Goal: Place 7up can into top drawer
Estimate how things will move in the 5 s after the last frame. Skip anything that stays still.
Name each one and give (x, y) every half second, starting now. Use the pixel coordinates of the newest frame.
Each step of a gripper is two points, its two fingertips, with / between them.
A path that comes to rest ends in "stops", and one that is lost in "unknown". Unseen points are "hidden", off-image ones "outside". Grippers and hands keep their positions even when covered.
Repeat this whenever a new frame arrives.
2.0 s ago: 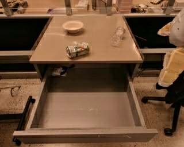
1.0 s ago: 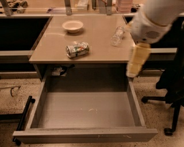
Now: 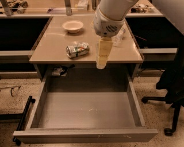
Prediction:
robot gripper with yellow fingers: (100, 67)/(91, 25) (93, 60)/(83, 22) (89, 55)/(79, 19) (87, 52)/(78, 17) (80, 52)/(70, 21) (78, 55)/(70, 25) (79, 55)/(71, 26) (80, 57)/(72, 32) (80, 59)/(73, 38) (80, 60)/(74, 43) (78, 57)/(74, 46)

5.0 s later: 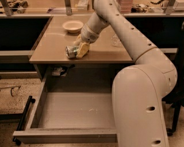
silver and green 7up can: (77, 51) (77, 49) (78, 41) (77, 50) (76, 59) (75, 67) (74, 73) (79, 80) (84, 88) (85, 92) (85, 92)
robot gripper with yellow fingers: (78, 57)/(74, 46) (77, 55)/(74, 43) (77, 49)/(77, 36) (76, 58)/(76, 45) (74, 67)/(75, 54) (73, 75)/(75, 62) (72, 80)/(74, 68) (77, 87)/(80, 76) (81, 94)/(85, 84) (83, 99)/(87, 89) (83, 99)/(87, 89)

